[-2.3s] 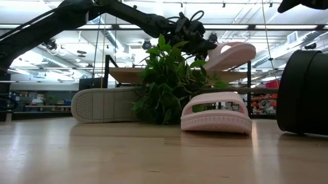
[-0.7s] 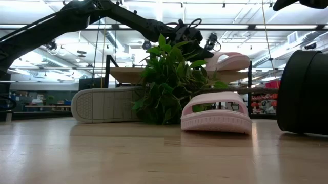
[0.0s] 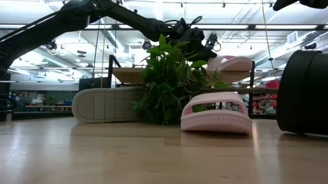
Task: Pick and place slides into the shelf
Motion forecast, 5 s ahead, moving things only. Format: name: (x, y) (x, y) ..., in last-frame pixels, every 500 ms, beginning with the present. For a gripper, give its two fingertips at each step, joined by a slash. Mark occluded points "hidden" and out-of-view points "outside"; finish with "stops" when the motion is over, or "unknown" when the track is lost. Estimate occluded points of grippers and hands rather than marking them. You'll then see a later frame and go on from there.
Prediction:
robot's left gripper: (218, 59)/(217, 54) (219, 58)/(218, 53) (213, 51)/(212, 45) (199, 34)/(197, 29) outside outside (214, 33)/(216, 32) (210, 32)/(211, 32) (152, 19)/(152, 18) (177, 22)/(178, 17) (211, 43)/(216, 49)
robot's right gripper: (275, 10)/(275, 10) (274, 10)/(274, 10) (274, 9)/(274, 10) (273, 9)/(273, 9) outside outside outside outside outside outside outside

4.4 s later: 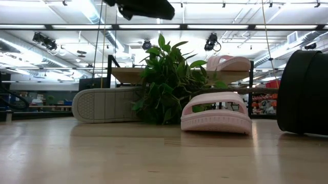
pink slide sandal: (216, 114) (216, 114) (216, 114) (216, 114) (216, 114) (218, 115) (209, 106) (192, 90) (176, 75) (195, 33) (195, 24)
robot's left gripper: (172, 16)/(173, 13) (202, 43)/(206, 45) (217, 64)/(222, 81) (214, 75)/(220, 93) (217, 84)/(222, 103) (219, 97)/(225, 115) (219, 103)/(222, 114) (207, 111)/(207, 112) (186, 63)/(186, 63) outside outside

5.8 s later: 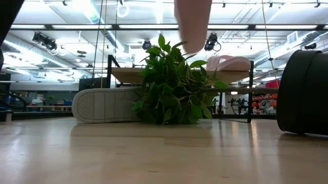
pink slide sandal: (194, 10) (195, 20) (196, 31) (197, 41) (199, 44) (198, 44) (196, 47) (197, 54) (197, 60) stops
robot's left gripper: outside (195, 11)/(195, 12) (191, 22)/(191, 22) (197, 28)/(197, 28) (201, 33)/(201, 33) (199, 32)/(199, 32) (196, 36)/(196, 36) (199, 39)/(200, 40) (197, 59)/(197, 59) (202, 58)/(202, 59) (201, 53)/(203, 56)

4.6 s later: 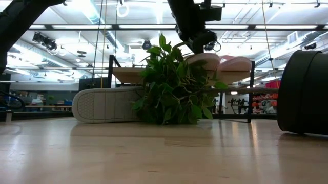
robot's left gripper: (202, 58)/(203, 59) (200, 50)/(203, 53) (200, 47)/(202, 49) (200, 28)/(203, 27) (177, 21)/(179, 20) (168, 21)/(170, 20) (144, 19)/(146, 18) (114, 31)/(115, 30) (87, 43)/(88, 43) (76, 75)/(77, 73) (77, 80)/(80, 75)

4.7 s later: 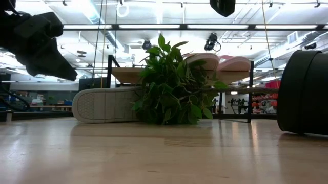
robot's left gripper: (76, 78)/(78, 75) (79, 82)/(83, 77) (82, 91)/(87, 87) (86, 101)/(92, 98) (85, 103)/(89, 101) (85, 104)/(87, 103) (87, 105)/(92, 102) (92, 104)/(95, 102) (92, 105)/(93, 104) (94, 102)/(95, 100) (86, 102)/(87, 100)

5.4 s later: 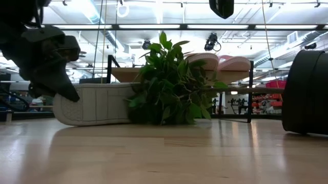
beige slide sandal: (104, 104) (101, 103) (90, 99) (96, 55) (103, 11) (129, 1) (138, 3) (141, 15) (144, 31) (147, 43) (147, 42)
robot's left gripper: (73, 105)/(74, 103) (71, 103)/(72, 100) (56, 93)/(57, 90) (35, 60)/(36, 56) outside outside outside outside (137, 20)/(140, 19) (136, 27)/(138, 26) (135, 27)/(137, 27)

